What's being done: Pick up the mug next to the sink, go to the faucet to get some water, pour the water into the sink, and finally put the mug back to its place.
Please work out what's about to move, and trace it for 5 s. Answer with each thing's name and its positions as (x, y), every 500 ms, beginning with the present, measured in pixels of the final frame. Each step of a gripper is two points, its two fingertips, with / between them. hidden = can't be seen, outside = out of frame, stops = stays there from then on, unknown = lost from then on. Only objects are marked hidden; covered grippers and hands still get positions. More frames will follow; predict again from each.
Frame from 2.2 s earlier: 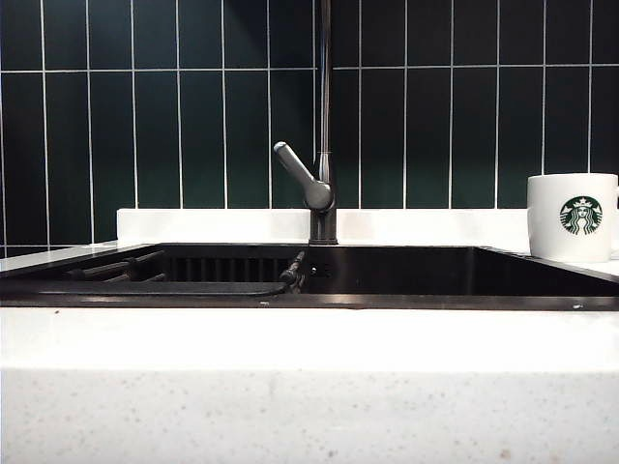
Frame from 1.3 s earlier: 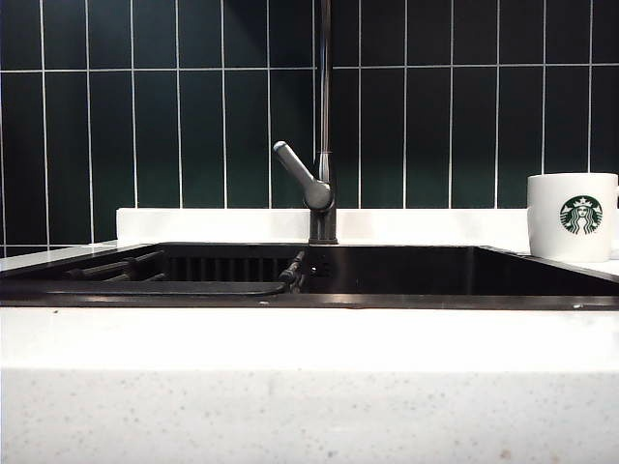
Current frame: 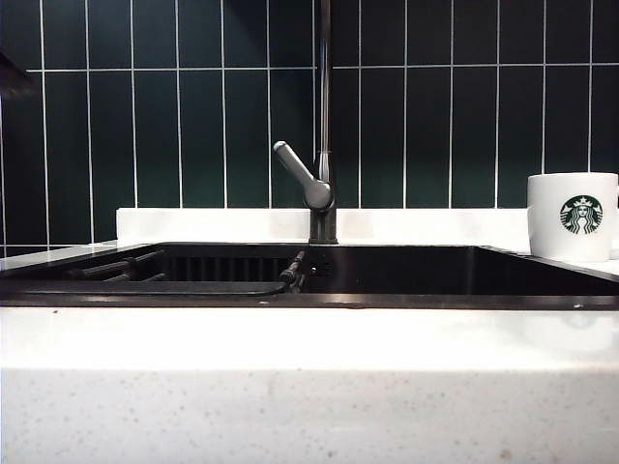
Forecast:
white Starbucks mug: (574, 218) (574, 218) (574, 218) (575, 217) (576, 217) (578, 217) (577, 216) (574, 216) (573, 206) (555, 170) (492, 118)
robot's left gripper: (22, 79)/(29, 76) (70, 127)/(78, 125) (85, 136)/(92, 135) (86, 129)/(94, 128) (86, 129)/(94, 128) (92, 139)/(99, 138) (94, 143)/(101, 142) (93, 143)/(101, 142) (98, 142)/(105, 141) (104, 142)/(111, 140) (151, 138)/(157, 136)
robot's right gripper: outside outside outside outside outside outside outside outside outside outside (543, 129)/(545, 129)

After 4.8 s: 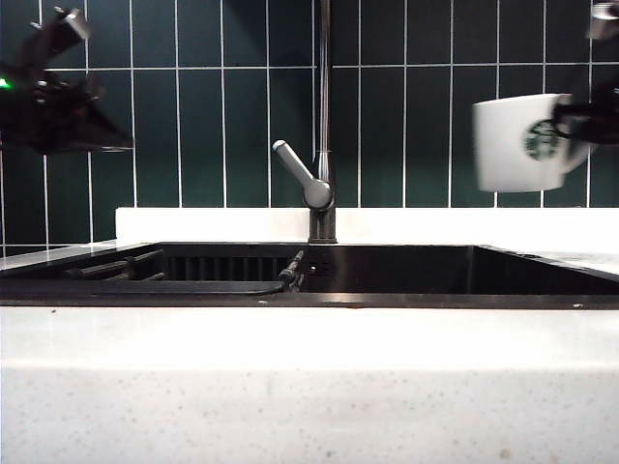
white Starbucks mug: (527, 143) (436, 80) (377, 80) (339, 56) (328, 49) (328, 51) (330, 57) (331, 63) (337, 75) (373, 115) (410, 140)
robot's left gripper: (129, 143)/(135, 141) (198, 136)/(202, 134) (237, 146)/(243, 144) (269, 150)/(275, 147) (291, 147)/(298, 143) (298, 148)/(302, 140) (293, 153)/(301, 148) (293, 155)/(301, 151) (282, 145)/(292, 139) (246, 20)/(255, 7) outside
robot's right gripper: (580, 132)/(583, 132) (485, 80)/(488, 80) (422, 95)/(424, 96) (380, 69)/(382, 70) (373, 73)/(375, 74) (373, 74)/(375, 75) (374, 80)/(376, 81) (374, 82)/(376, 83) (377, 87)/(379, 87) (406, 96)/(408, 95) (432, 109)/(434, 107)

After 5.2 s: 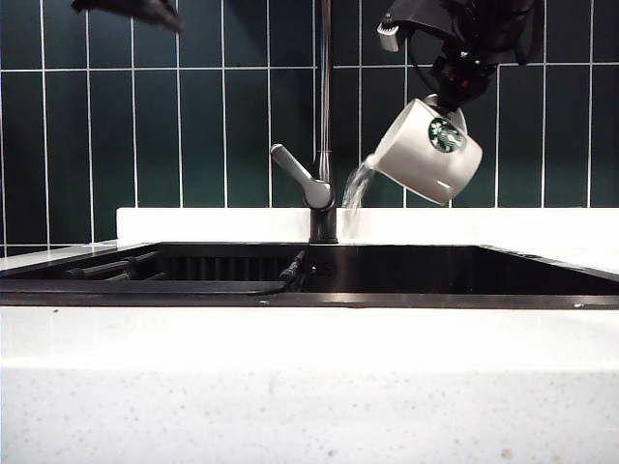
white Starbucks mug: (427, 151) (442, 155) (445, 161) (434, 160) (422, 160) (430, 166) (445, 181) (503, 171) (553, 174) (568, 208) (577, 212)
robot's left gripper: (183, 22)/(183, 21) (167, 24)/(167, 24) (162, 3)/(162, 3) outside outside outside outside outside outside outside outside
robot's right gripper: (437, 109)/(438, 107) (437, 108)/(438, 106) (426, 117)/(426, 114) (405, 114)/(404, 112) (407, 114)/(406, 112) (451, 133)/(452, 132) (489, 168)/(491, 167) (539, 147)/(542, 147) outside outside outside

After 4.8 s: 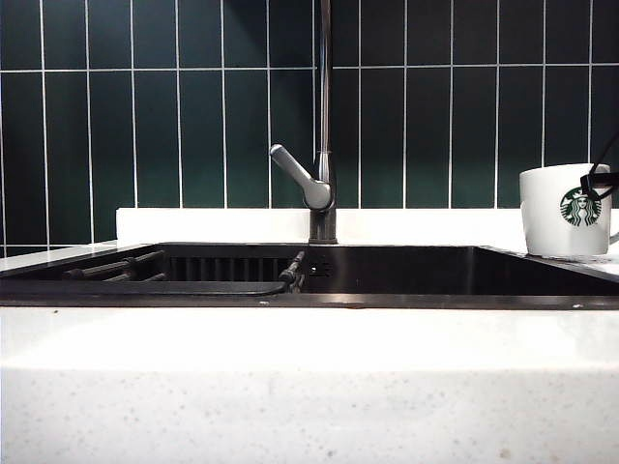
white Starbucks mug: (568, 210) (583, 214) (587, 217) stops

